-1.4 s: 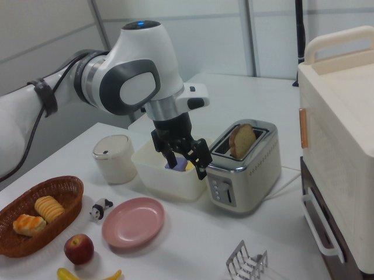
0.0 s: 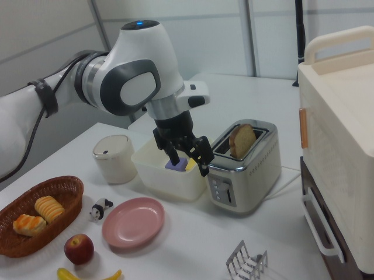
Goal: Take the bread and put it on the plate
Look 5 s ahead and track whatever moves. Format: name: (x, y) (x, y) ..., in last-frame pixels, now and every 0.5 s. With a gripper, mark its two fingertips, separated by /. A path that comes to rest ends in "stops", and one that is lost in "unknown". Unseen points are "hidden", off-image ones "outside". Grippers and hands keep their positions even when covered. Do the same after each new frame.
slice of bread: (243, 149) (243, 149) (243, 149) (243, 149) (243, 149) (243, 149) (243, 148) (243, 148) (242, 140) (241, 129) (237, 107)
gripper: (205, 174)/(178, 165) (216, 161)/(190, 151) (229, 148)/(204, 137) (237, 144)/(214, 132) (239, 143)/(216, 131) (235, 139)/(224, 132) (234, 138)/(227, 134) (233, 136)/(232, 135) (233, 134)/(232, 134) (230, 113)/(230, 113) (225, 83)/(224, 82)

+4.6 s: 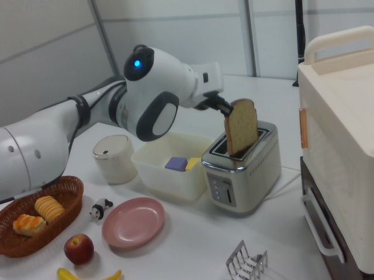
slice of bread: (241, 127) (236, 104) (211, 124) (181, 151) (154, 175) (142, 193) (140, 207) (136, 210) (131, 215) (126, 222) (125, 223)
gripper: (230, 108)/(229, 108) (223, 81)/(222, 80) (202, 96)/(201, 96) (172, 128)/(172, 128) (143, 150)/(143, 150) (134, 170)/(134, 170) (135, 183)/(134, 183) (132, 186)/(131, 186) (128, 189)/(121, 187) (135, 186)/(111, 178) (154, 171)/(130, 163)

